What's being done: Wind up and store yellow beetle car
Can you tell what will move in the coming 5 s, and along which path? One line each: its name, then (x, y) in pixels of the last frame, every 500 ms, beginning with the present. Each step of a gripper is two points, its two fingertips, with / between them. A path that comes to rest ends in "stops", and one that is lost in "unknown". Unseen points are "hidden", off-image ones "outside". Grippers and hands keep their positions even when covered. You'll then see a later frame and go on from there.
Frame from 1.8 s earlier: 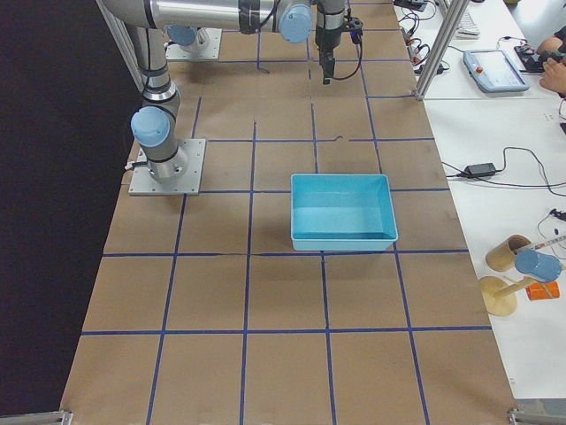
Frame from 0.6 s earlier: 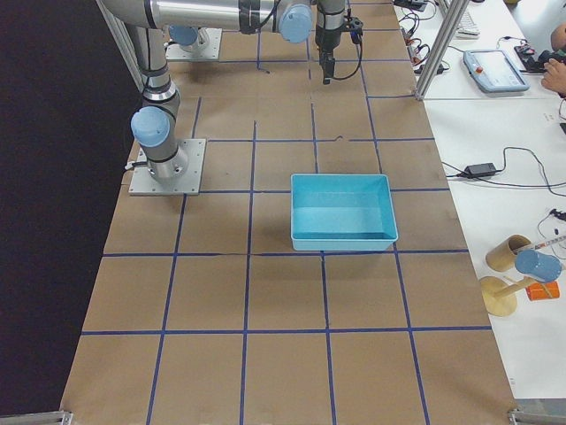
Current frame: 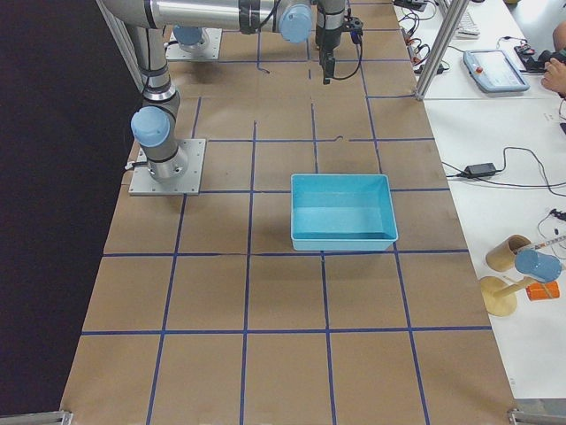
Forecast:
robot's left gripper: (323, 7)/(308, 9) (327, 26)/(312, 27) (327, 32)/(313, 32) (329, 34)/(314, 34) (329, 40)/(314, 40) (325, 36)/(316, 35) (326, 29)/(319, 29) (328, 30)/(321, 30) (327, 45)/(320, 45) (325, 52)/(318, 52) (324, 50)/(317, 50)

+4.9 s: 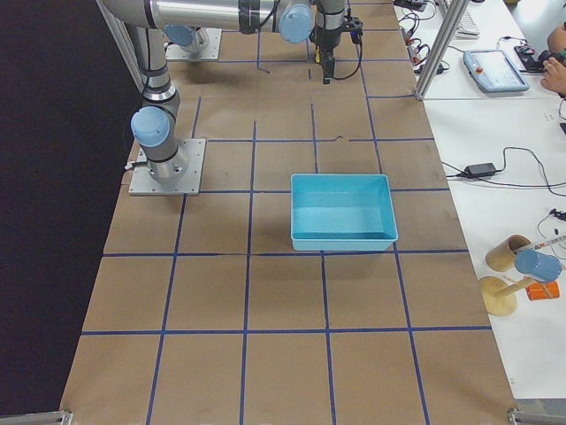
yellow beetle toy car: (320, 56) (320, 53) (319, 50) (319, 46) (319, 52) (322, 81) (324, 110) (328, 139) (333, 168) (333, 174) (333, 174)
robot's left gripper: (324, 50)/(317, 50) (323, 48)/(316, 47) (323, 44)/(316, 44) (322, 40)/(315, 40) (321, 36)/(314, 36) (328, 30)/(316, 29) (331, 24)/(317, 24) (329, 19)/(315, 19) (321, 5)/(306, 6) outside/(308, 1) outside
robot's right gripper: (323, 66)/(326, 84) (323, 66)/(326, 84) (323, 66)/(326, 84) (323, 66)/(326, 84) (323, 66)/(326, 84) (323, 66)/(326, 84) (323, 66)/(326, 84) (323, 66)/(326, 84) (323, 67)/(327, 84) (318, 69)/(328, 86) (309, 82)/(327, 98)

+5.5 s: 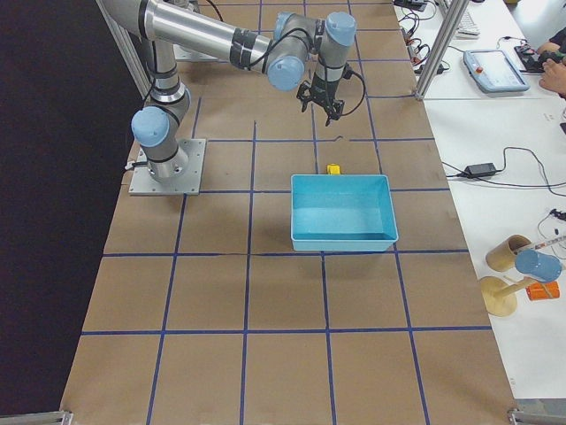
yellow beetle toy car: (333, 174) (333, 174) (333, 174) (335, 173) (337, 172) (339, 171) (341, 167) (343, 163) (347, 165) (353, 172) (346, 186)
robot's right gripper: (305, 112)/(326, 125) (311, 145)/(335, 151) (318, 161)/(342, 162) (320, 172)/(343, 172) (324, 176)/(343, 176) (332, 173)/(344, 173) (338, 161)/(350, 161) (340, 154)/(352, 155) (344, 163)/(354, 169) (353, 167)/(358, 177) (345, 188)/(346, 199)

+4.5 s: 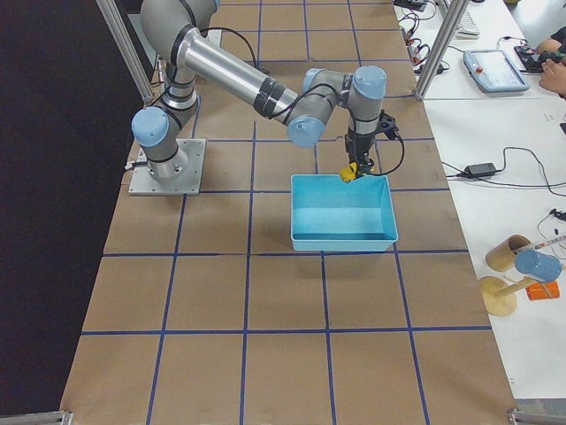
yellow beetle toy car: (353, 172) (346, 186) (339, 200) (335, 209) (334, 212) stops
robot's right gripper: (353, 168)/(358, 177) (344, 188)/(346, 200) (338, 201)/(339, 212) (333, 206)/(333, 217) (332, 207)/(333, 220) (336, 195)/(338, 217) (338, 160)/(339, 183) (337, 97)/(336, 118) (326, 57)/(326, 76) (323, 52)/(324, 71) (319, 54)/(321, 72)

